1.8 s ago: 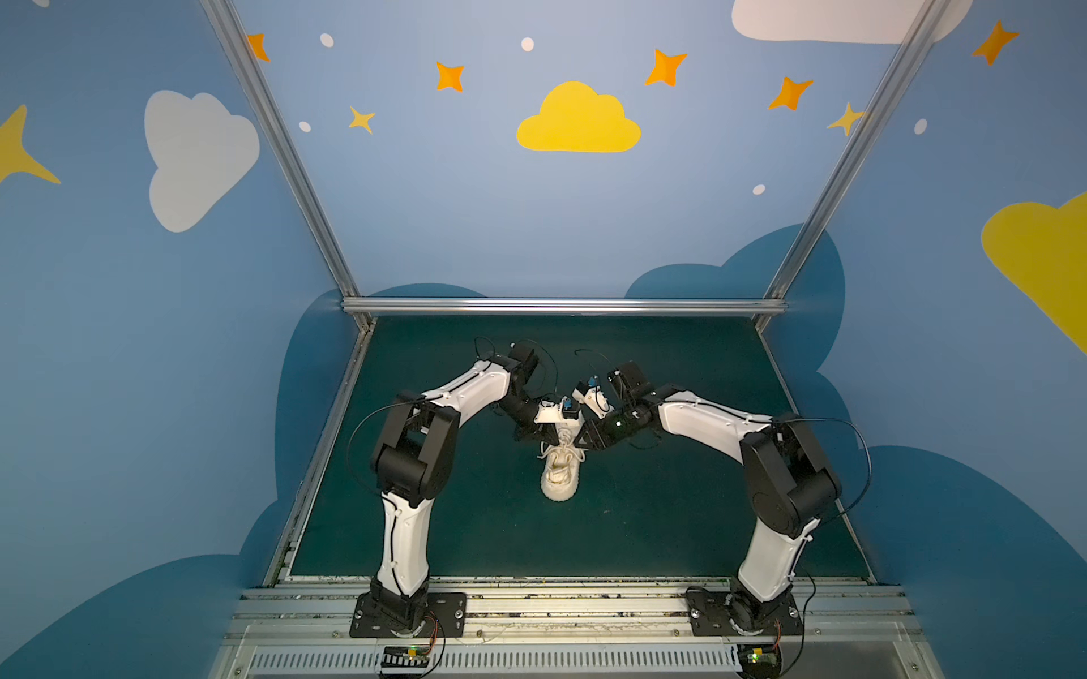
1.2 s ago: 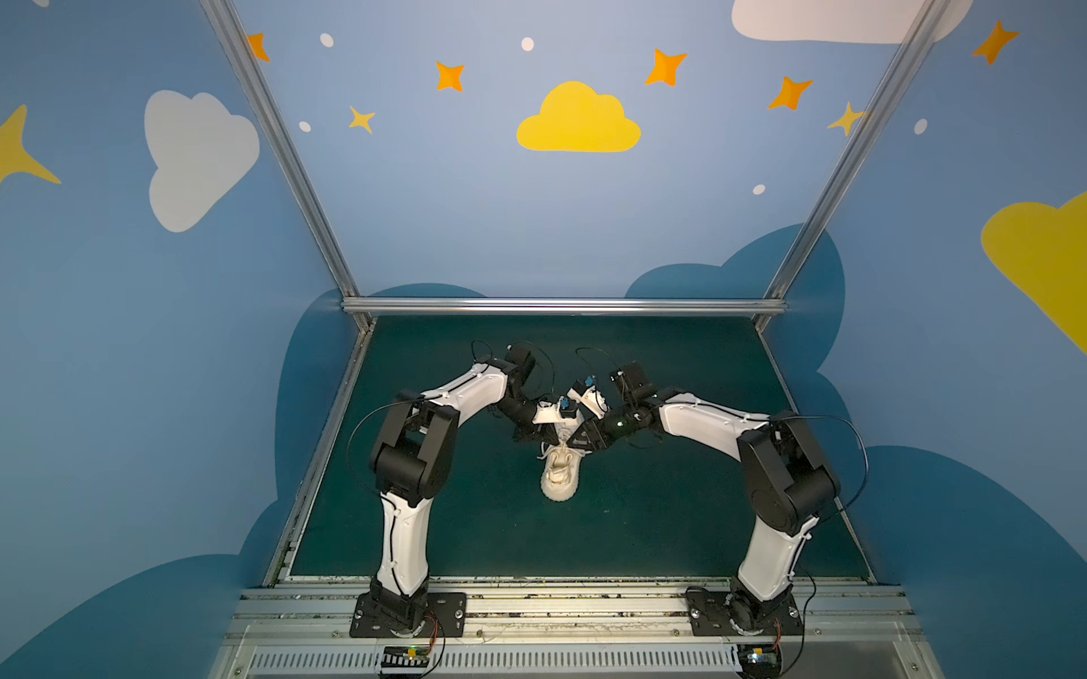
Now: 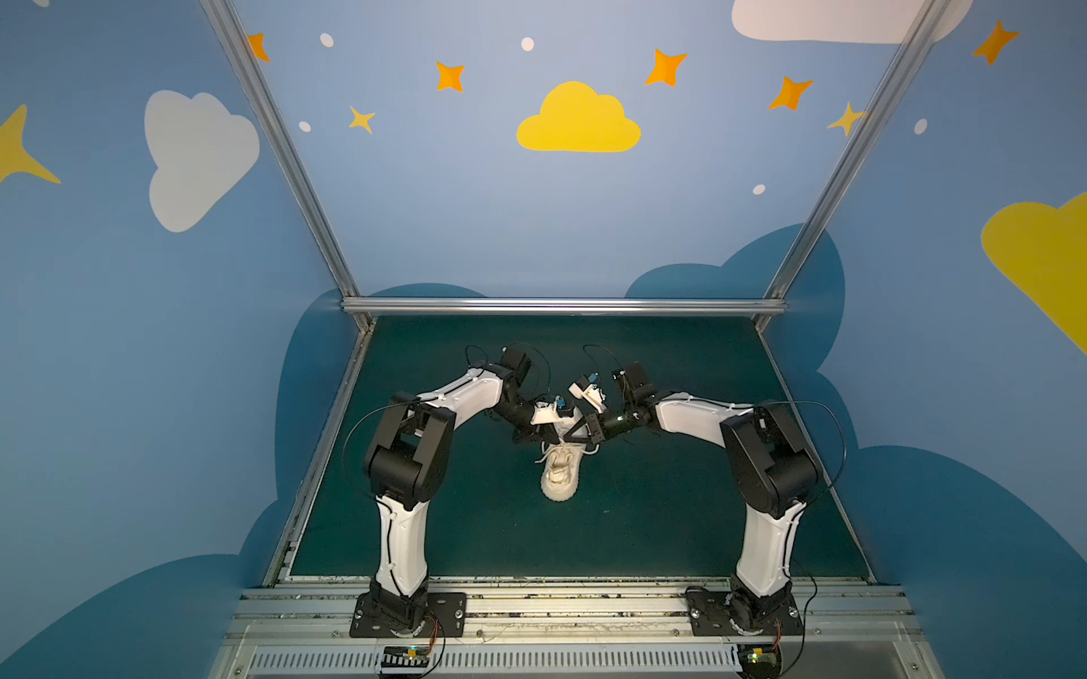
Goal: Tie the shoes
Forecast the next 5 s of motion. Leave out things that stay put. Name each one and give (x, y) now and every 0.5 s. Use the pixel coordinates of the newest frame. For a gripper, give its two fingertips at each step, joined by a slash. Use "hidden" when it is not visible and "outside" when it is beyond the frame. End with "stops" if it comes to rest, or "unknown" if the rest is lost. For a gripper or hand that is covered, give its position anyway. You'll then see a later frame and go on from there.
left gripper: (555, 445)/(559, 441) (555, 445)/(559, 441) (554, 445)/(558, 442) (552, 446)/(556, 442) (551, 446)/(554, 443) (550, 446)/(554, 443) (549, 446)/(552, 443) (545, 446)/(548, 442) (532, 441)/(537, 435) (522, 445)/(532, 433) (492, 451)/(499, 428)
right gripper: (566, 441)/(564, 436) (569, 440)/(568, 435) (576, 443)/(574, 437) (582, 447)/(582, 441) (589, 450)/(589, 445) (596, 455)/(595, 446) (600, 457)/(598, 447) (600, 460)/(598, 450) (605, 474)/(602, 464) (612, 459)/(610, 450) (652, 461)/(651, 441)

